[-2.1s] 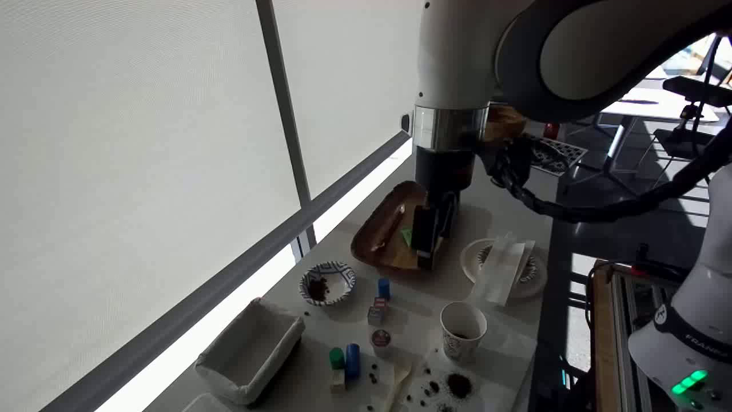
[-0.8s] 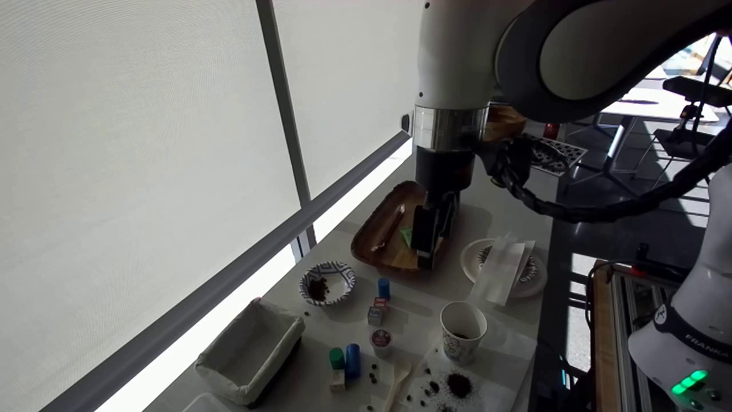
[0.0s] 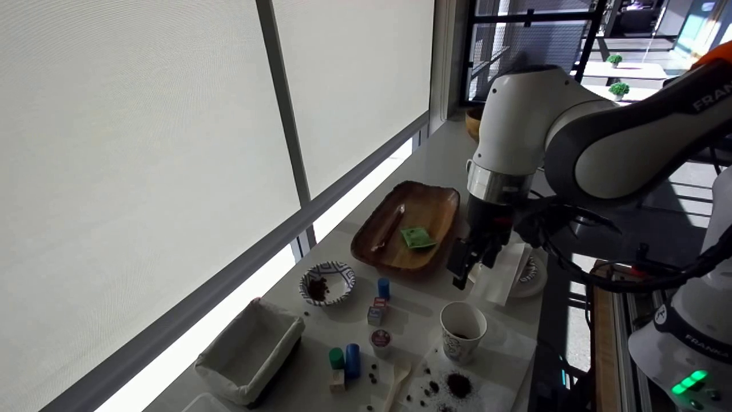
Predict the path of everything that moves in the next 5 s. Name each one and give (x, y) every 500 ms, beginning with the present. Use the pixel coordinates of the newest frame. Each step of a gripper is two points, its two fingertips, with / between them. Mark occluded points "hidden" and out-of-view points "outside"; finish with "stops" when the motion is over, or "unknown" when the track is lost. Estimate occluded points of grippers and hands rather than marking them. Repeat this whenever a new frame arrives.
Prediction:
white patterned paper cup: (462, 332) (462, 332) (462, 332) (462, 332) (462, 332) (462, 332) (462, 332) (464, 332) (467, 333) (461, 326) (445, 312)
dark coffee beans: (460, 342) (460, 342) (460, 342) (460, 342) (460, 342) (460, 342) (460, 342) hidden (464, 341) (456, 332) (440, 318)
gripper: (486, 266)/(460, 286) (463, 263)/(437, 281) (477, 260)/(453, 282) (470, 256)/(456, 285) (458, 262)/(457, 298) (457, 277)/(460, 313) (461, 280)/(466, 316) (468, 292)/(473, 323) (467, 312)/(468, 322) (458, 315)/(458, 316) (443, 297)/(443, 298)

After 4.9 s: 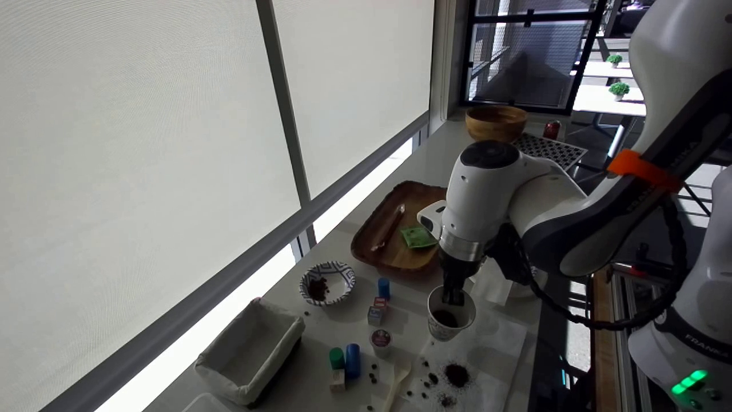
white patterned paper cup: (450, 314) (419, 303) (411, 285) (418, 298) (427, 311) (431, 316) stops
dark coffee beans: (445, 319) (411, 308) (404, 286) (409, 298) (415, 308) hidden hidden hidden hidden hidden hidden
gripper: (447, 300)/(447, 301) (414, 289)/(414, 290) (407, 267)/(407, 268) (408, 273)/(409, 274) (421, 297)/(421, 298) (418, 292)/(418, 293) (417, 295)/(417, 296) (419, 292)/(420, 294) (423, 292)/(423, 293) (426, 296)/(426, 297) (423, 303)/(423, 304)

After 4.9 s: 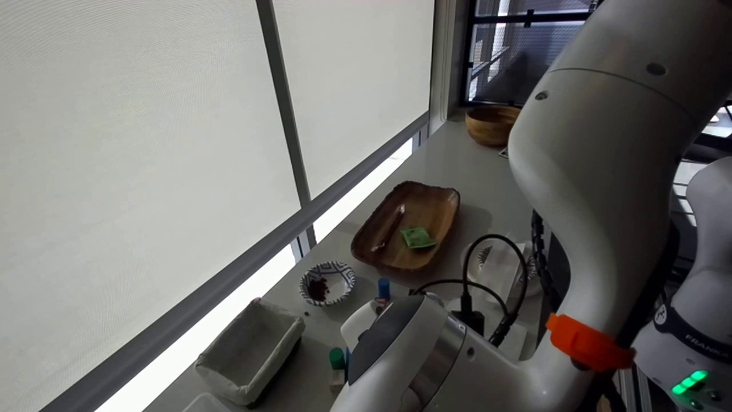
white patterned paper cup: (427, 319) (425, 317) (421, 319) (421, 316) (419, 314) (412, 314) (414, 311) (419, 304) stops
gripper: (423, 304)/(423, 305) (423, 298)/(423, 299) (416, 301)/(416, 302) (418, 299)/(417, 300) (415, 300)/(415, 301) (407, 301)/(407, 302) (410, 299)/(410, 300) (418, 294)/(418, 294) (419, 295)/(419, 295) (415, 293)/(415, 294) (414, 291)/(414, 291)

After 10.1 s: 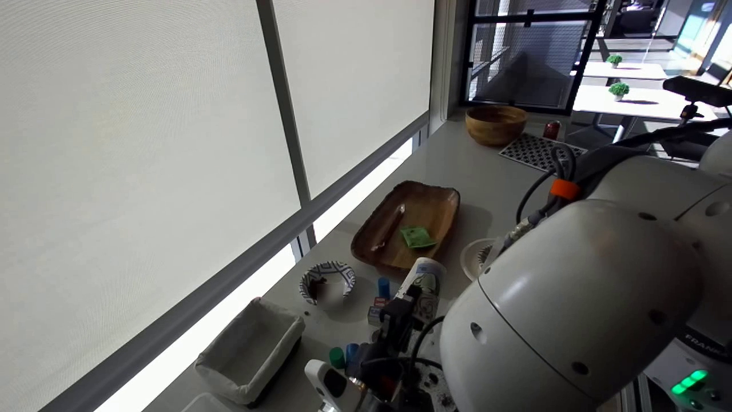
white patterned paper cup: (419, 293) (430, 298) (440, 298) (449, 298) (452, 299) (455, 300) (459, 300) (457, 299) (454, 305) (450, 310) (449, 315)
gripper: (414, 286)/(414, 287) (427, 290)/(427, 290) (440, 289)/(440, 290) (457, 284)/(457, 285) (461, 292)/(460, 293) (461, 295)/(460, 296) (462, 294)/(462, 295) (456, 299)/(455, 299) (444, 304)/(443, 304) (459, 305)/(458, 305) (460, 309)/(460, 310)

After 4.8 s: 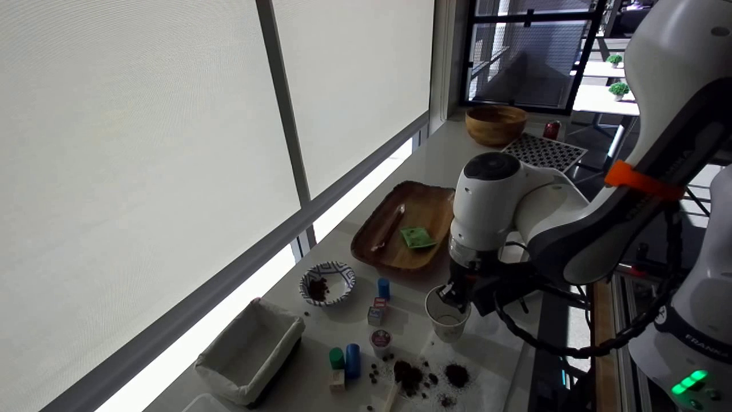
gripper: (462, 309)/(461, 309) (462, 311)/(461, 311) (464, 315)/(460, 317) (469, 302)/(444, 309) (477, 279)/(441, 292) (483, 265)/(444, 279) (479, 305)/(440, 324) (459, 342)/(418, 365) (449, 357)/(408, 380) (428, 362)/(381, 372) (425, 366)/(378, 370)

